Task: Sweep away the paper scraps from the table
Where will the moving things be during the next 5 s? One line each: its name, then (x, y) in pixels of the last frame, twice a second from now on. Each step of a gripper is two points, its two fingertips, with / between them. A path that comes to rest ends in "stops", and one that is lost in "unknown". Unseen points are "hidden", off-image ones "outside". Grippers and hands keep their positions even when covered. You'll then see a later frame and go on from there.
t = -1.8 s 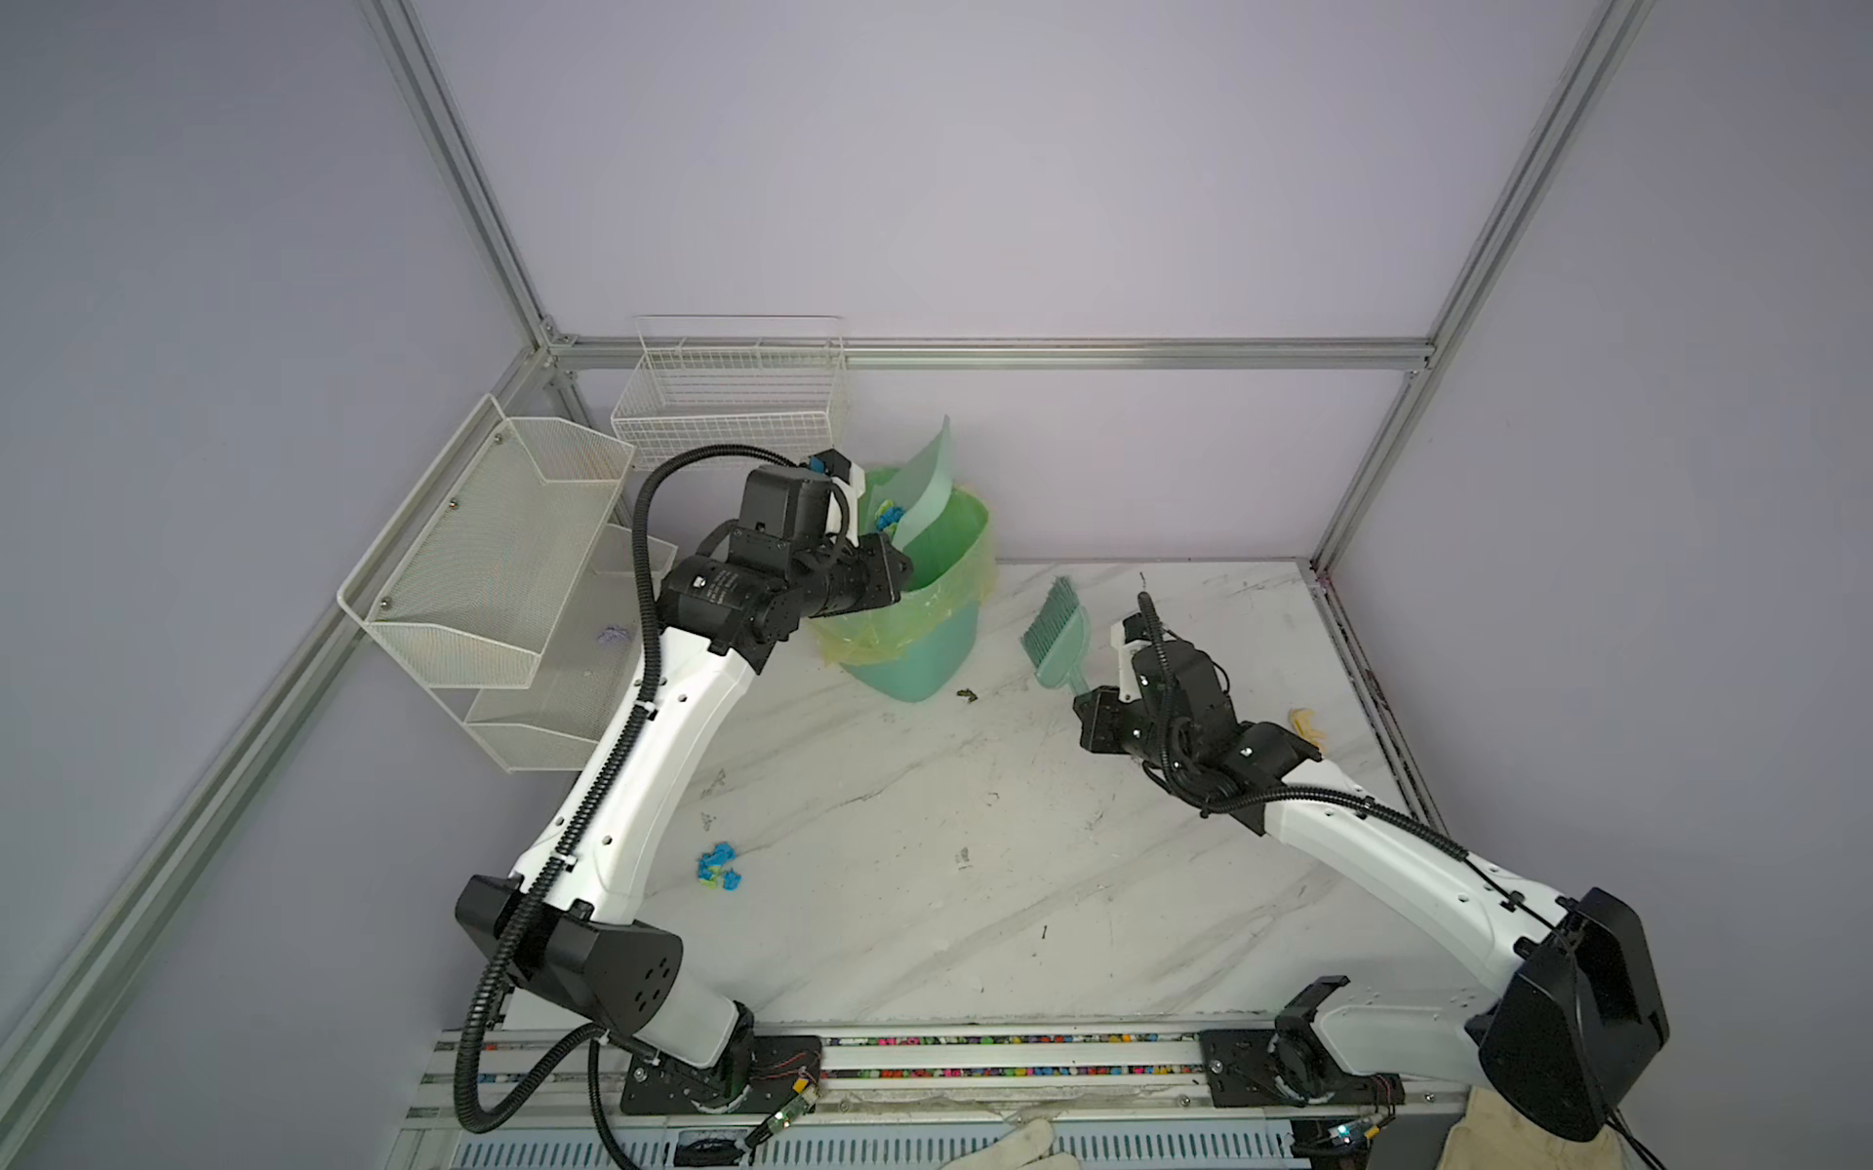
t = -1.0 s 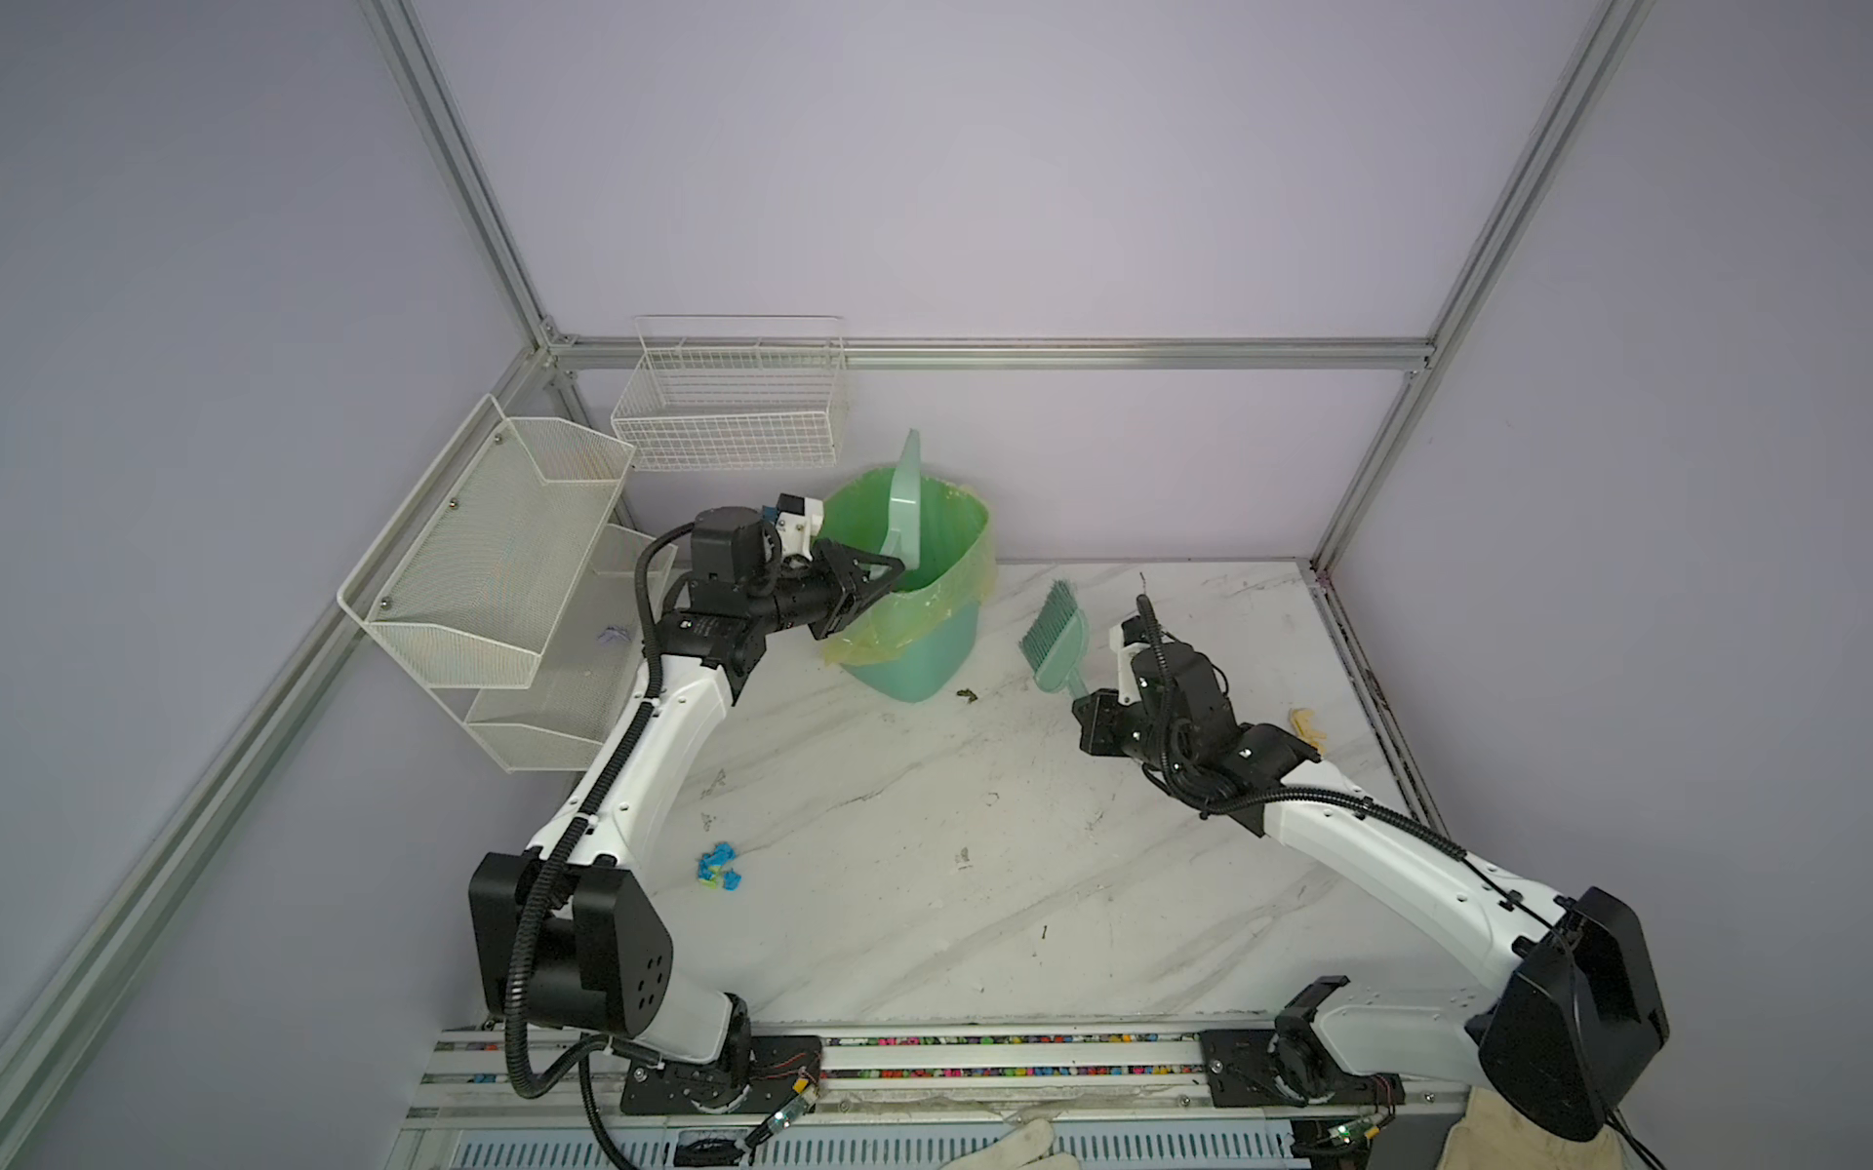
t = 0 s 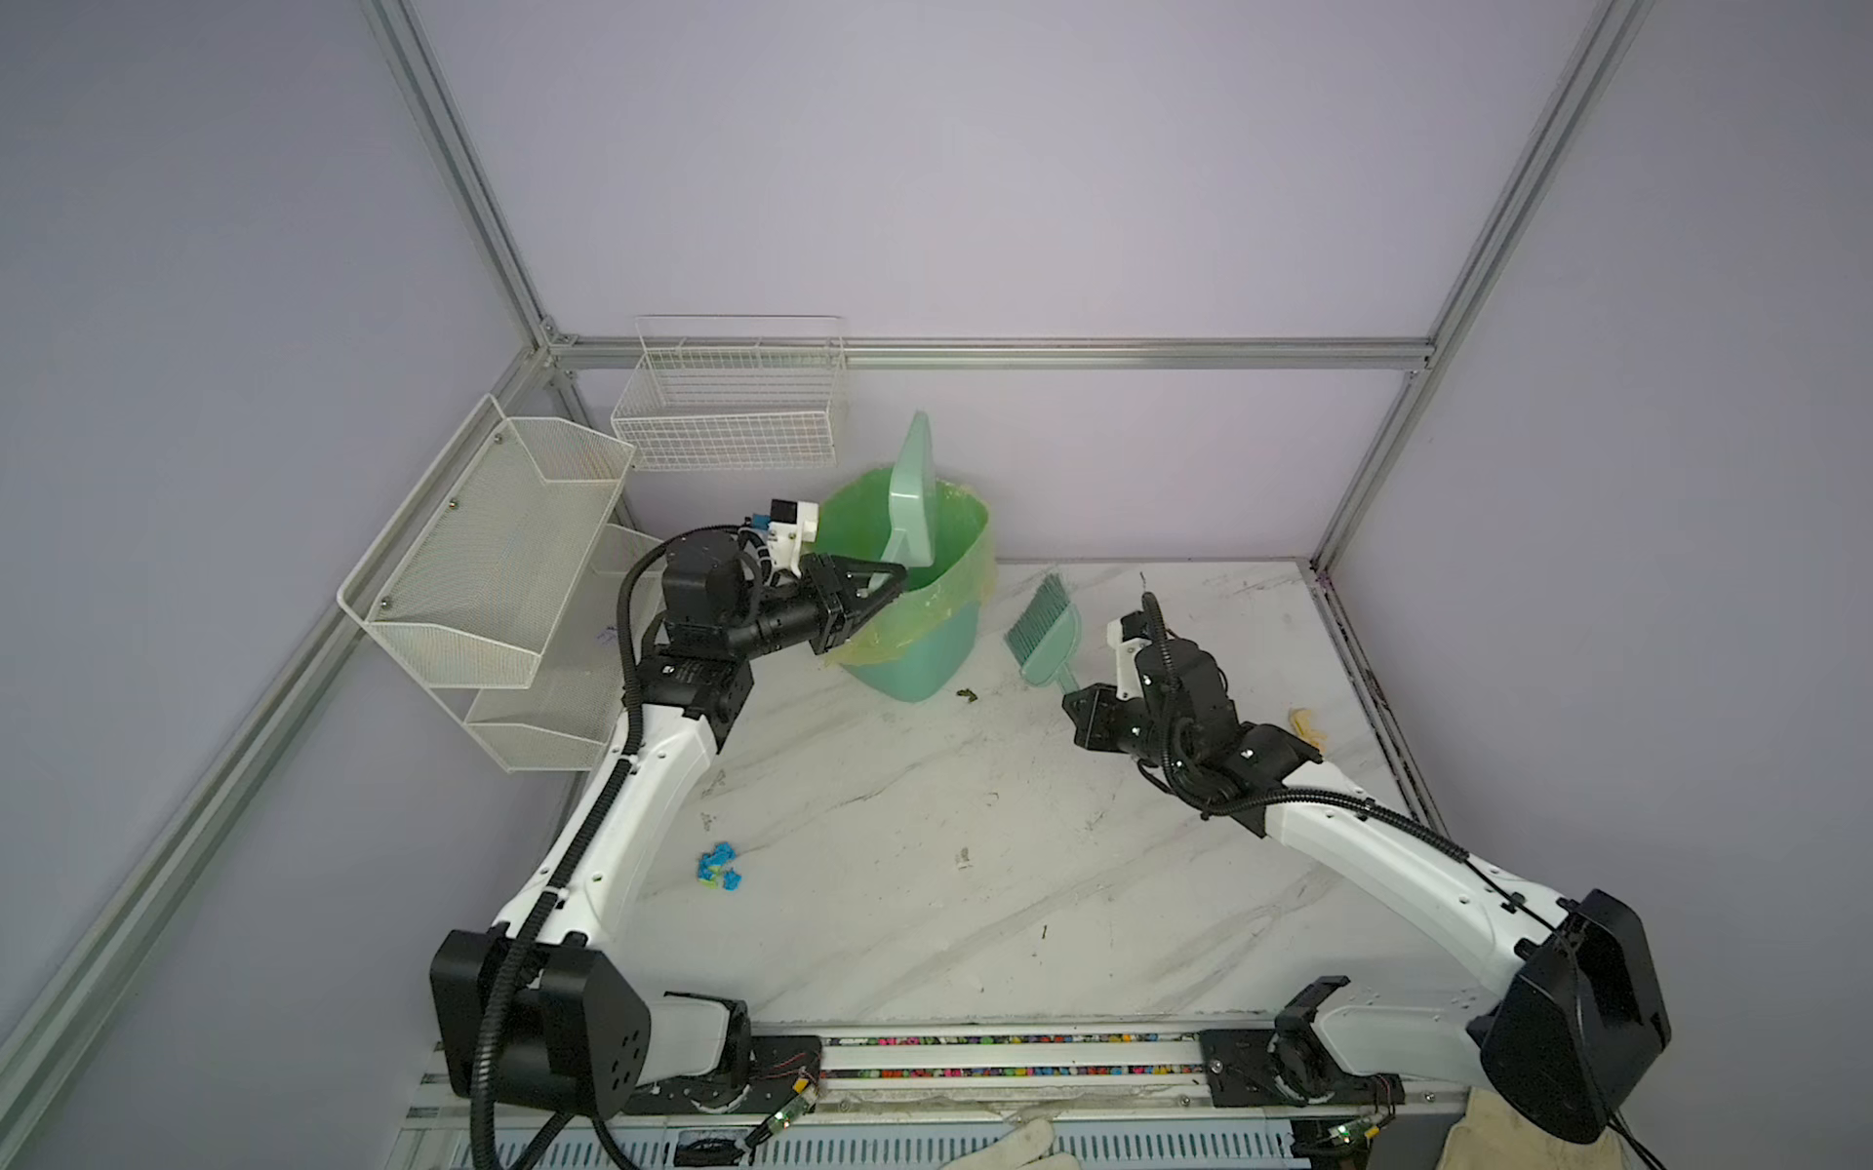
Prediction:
green dustpan: (910, 497) (1000, 563) (1069, 622) (1085, 674) (1081, 688) (1073, 690) stops
green hand brush: (1045, 638) (1104, 621) (1151, 608) (1172, 606) (1153, 623) (1127, 646) (1116, 656) (1104, 662) (1093, 671) (1082, 683) (1080, 690)
robot's left gripper: (901, 582)/(904, 574) (964, 633)/(974, 631) (1025, 691)/(1038, 695) (1038, 725)/(1050, 733) (1036, 734)/(1046, 742) (1030, 737)/(1039, 745) (1032, 721)/(1048, 736) (1027, 703)/(1053, 725) (1007, 695)/(1047, 716) (965, 745)/(1011, 759) (931, 763)/(981, 773)
robot's right gripper: (1066, 701)/(1072, 702) (1078, 691)/(1084, 693) (1162, 665)/(1167, 669) (1178, 675)/(1183, 678) (1168, 678)/(1173, 681) (1141, 703)/(1145, 707) (1127, 707)/(1132, 711) (1118, 706)/(1121, 709) (1108, 714)/(1111, 718) (1099, 722)/(1102, 727) (1086, 718)/(1100, 732)

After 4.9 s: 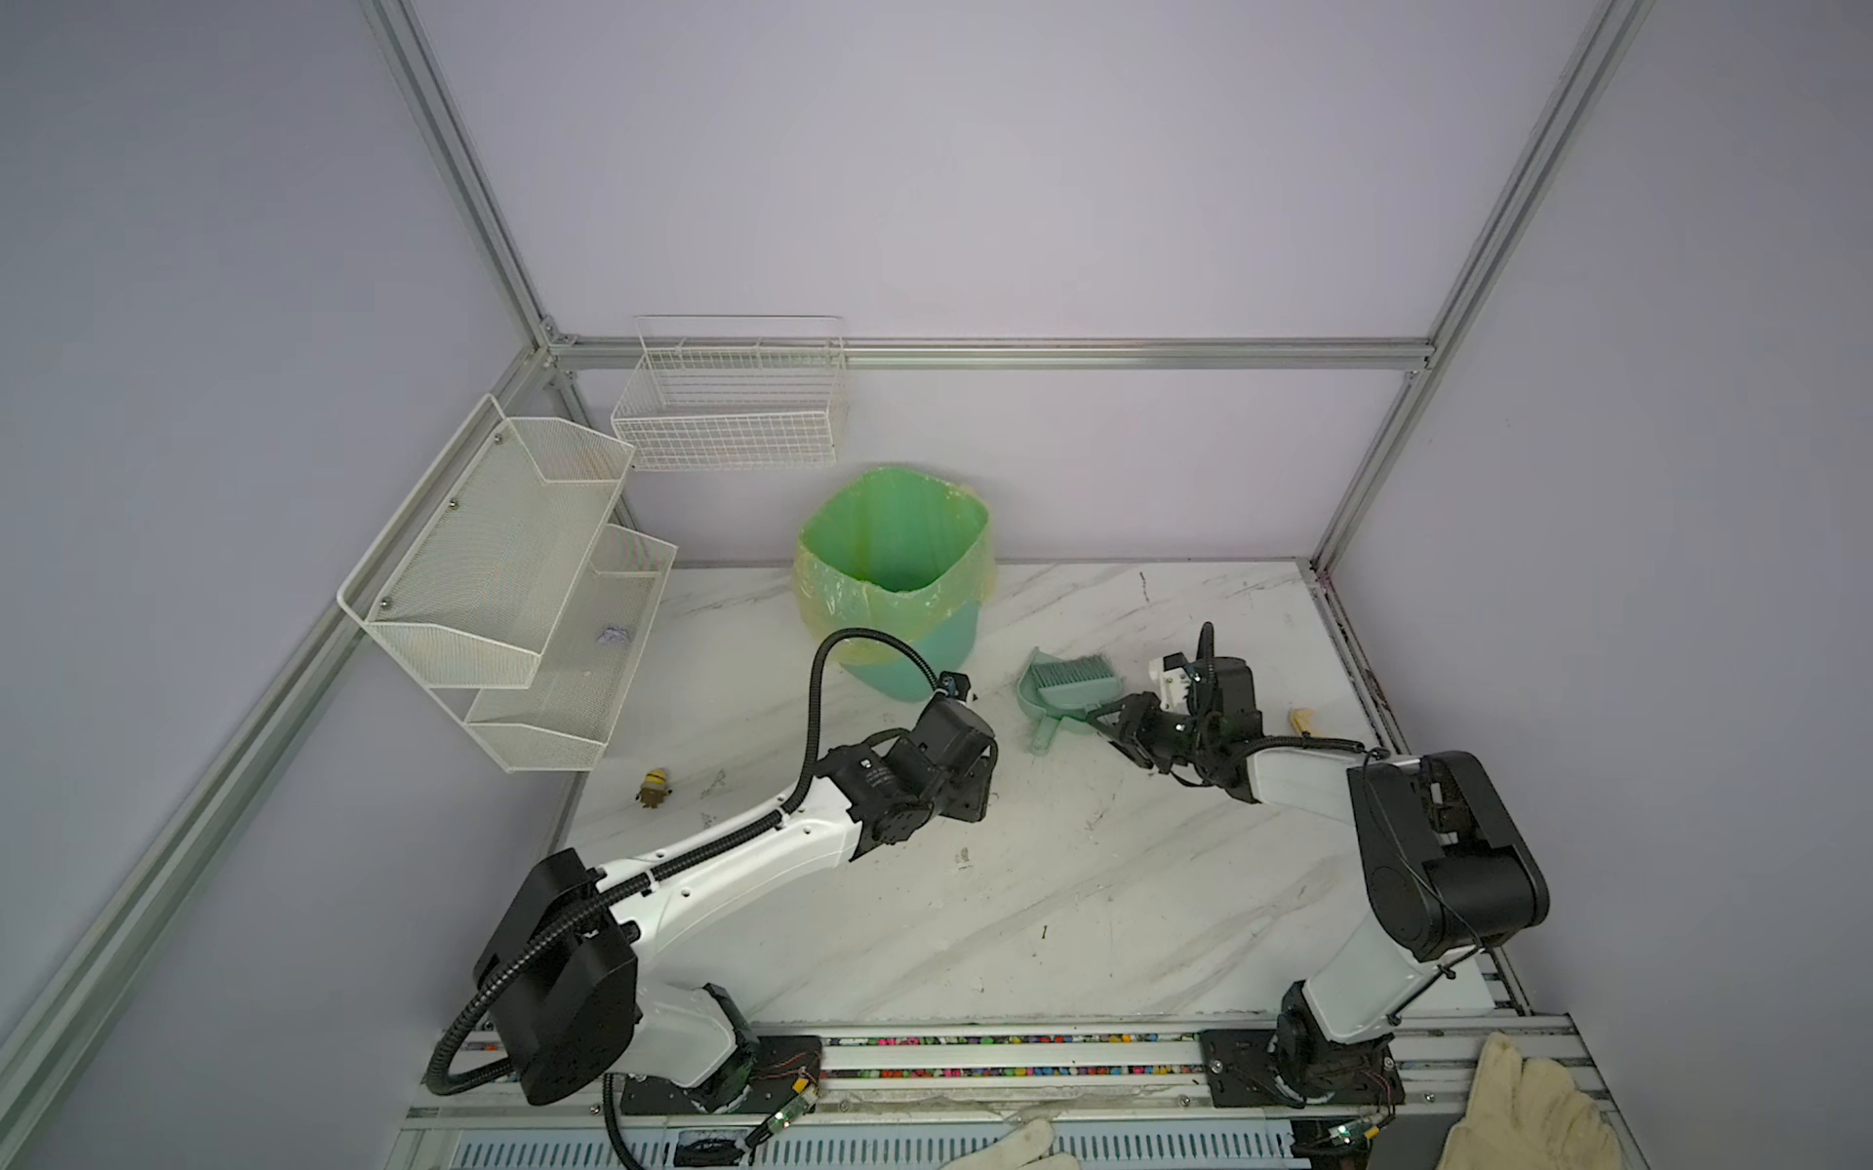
robot's left gripper: (935, 765)/(984, 776) (897, 777)/(952, 785) (815, 773)/(894, 768) (758, 769)/(835, 750) (702, 760)/(774, 725) (671, 741)/(746, 711) (682, 740)/(756, 719) (696, 745)/(768, 731) stops
robot's right gripper: (1087, 718)/(1099, 731) (1090, 725)/(1116, 748) (1120, 700)/(1161, 733) (1160, 683)/(1206, 718) (1183, 670)/(1235, 705) (1192, 666)/(1245, 701) (1194, 667)/(1249, 704) (1218, 666)/(1277, 705) (1257, 681)/(1319, 723) (1275, 679)/(1336, 724) (1270, 675)/(1335, 714)

